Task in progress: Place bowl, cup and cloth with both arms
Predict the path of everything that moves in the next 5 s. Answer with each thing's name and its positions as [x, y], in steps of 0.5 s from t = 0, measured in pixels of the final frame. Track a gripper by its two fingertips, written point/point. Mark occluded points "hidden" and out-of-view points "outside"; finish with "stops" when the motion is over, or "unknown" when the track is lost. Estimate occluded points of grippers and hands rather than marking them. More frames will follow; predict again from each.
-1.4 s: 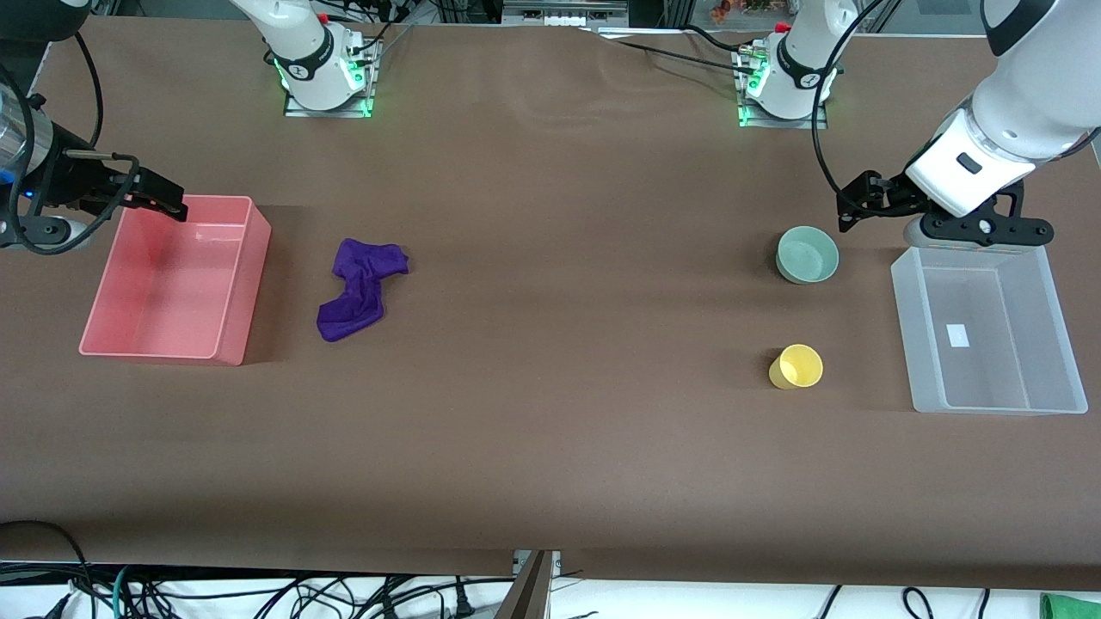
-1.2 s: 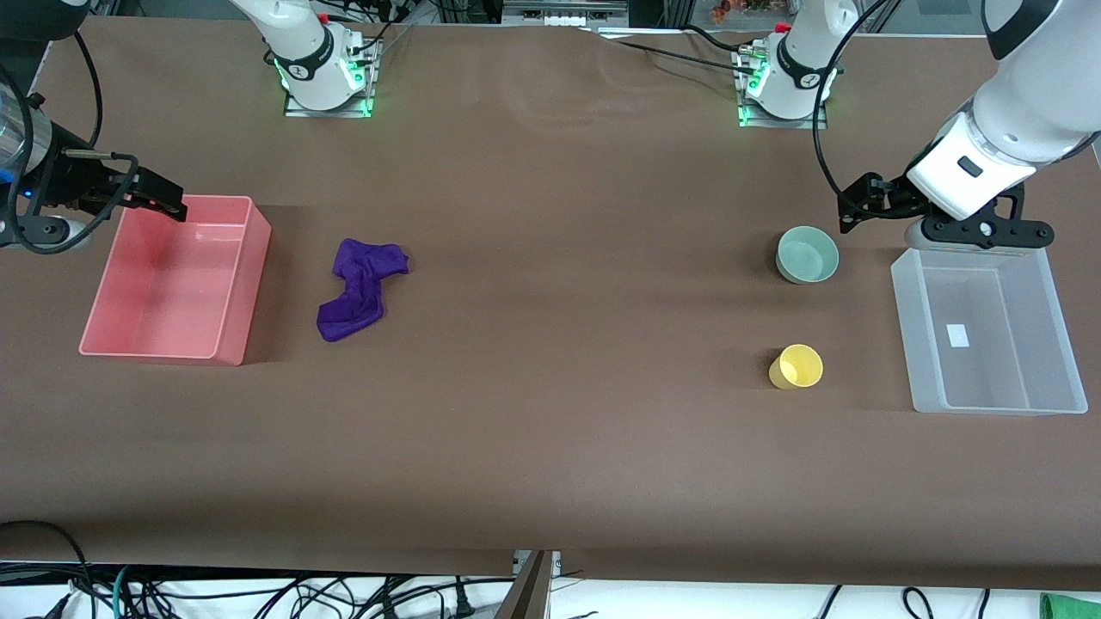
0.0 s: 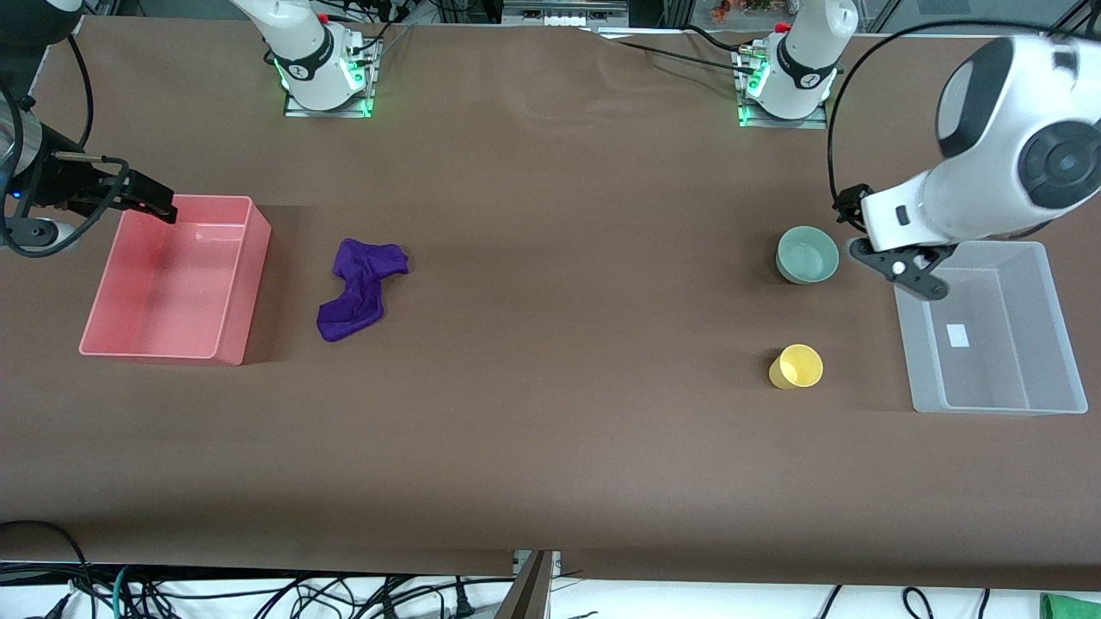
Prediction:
purple cloth: [361, 287] [361, 287] [361, 287] [361, 287] [361, 295] [262, 283] [157, 242] [201, 257] [211, 264] stops
green bowl: [807, 254] [807, 254] [807, 254] [804, 259] [880, 265] [969, 290] [973, 306] stops
yellow cup: [796, 366] [796, 366] [796, 366] [796, 366] [796, 366] [796, 366] [796, 366] [796, 366] [796, 366] [835, 349] [881, 329]
robot's left gripper: [844, 218]/[896, 247] [833, 258]/[864, 298] [809, 264]/[828, 292] [814, 280]/[815, 282] [884, 291]/[885, 292] [1016, 318]/[1017, 320] [986, 335]/[996, 350] [990, 320]/[1027, 363] [861, 340]/[900, 368] [807, 365]/[836, 377] [807, 374]/[808, 375]
robot's right gripper: [103, 215]/[172, 218] [217, 263]/[275, 262] [323, 294]/[369, 295] [334, 284]/[374, 285] [356, 288]/[362, 289] [257, 276]/[262, 275] [125, 225]/[129, 224] [156, 232]/[172, 230] [97, 236]/[153, 225] [55, 244]/[127, 228] [88, 224]/[160, 216]

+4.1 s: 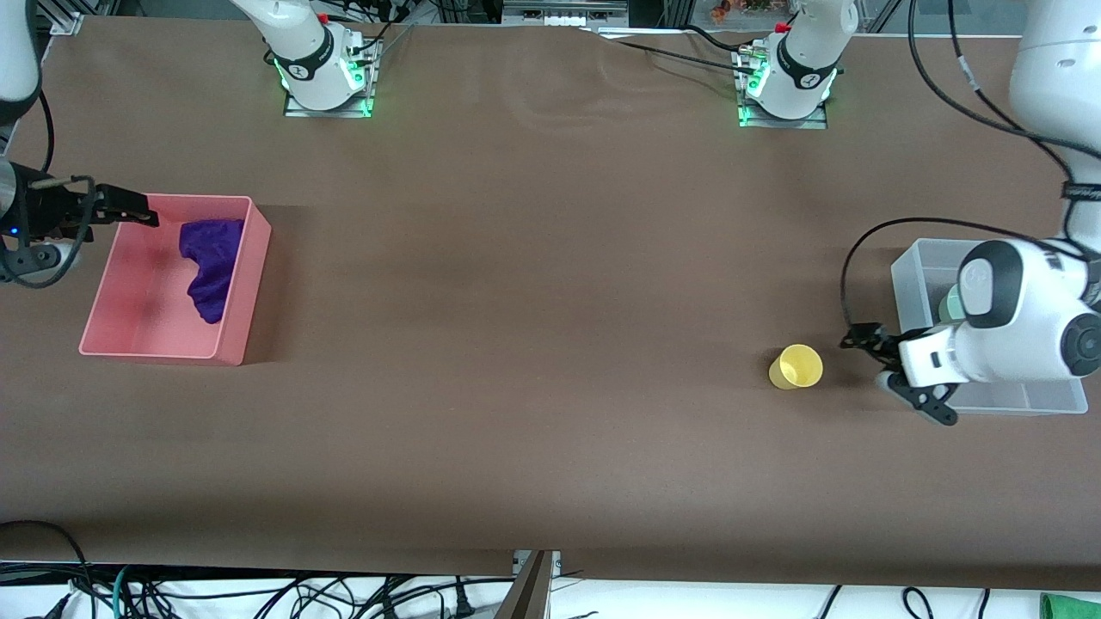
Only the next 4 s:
yellow cup: [796, 366] [842, 346] [888, 326] [933, 305] [992, 290] [978, 308] stops
robot's left gripper: [846, 343]/[884, 368] [803, 368]/[827, 378] [811, 372]/[813, 373] [938, 320]/[941, 321] [1014, 303]/[1016, 305] [991, 299]/[1019, 327] [906, 298]/[957, 326] [875, 281]/[937, 297] [856, 244]/[920, 251]
robot's right gripper: [95, 235]/[155, 222] [52, 245]/[125, 229] [91, 223]/[163, 216] stops

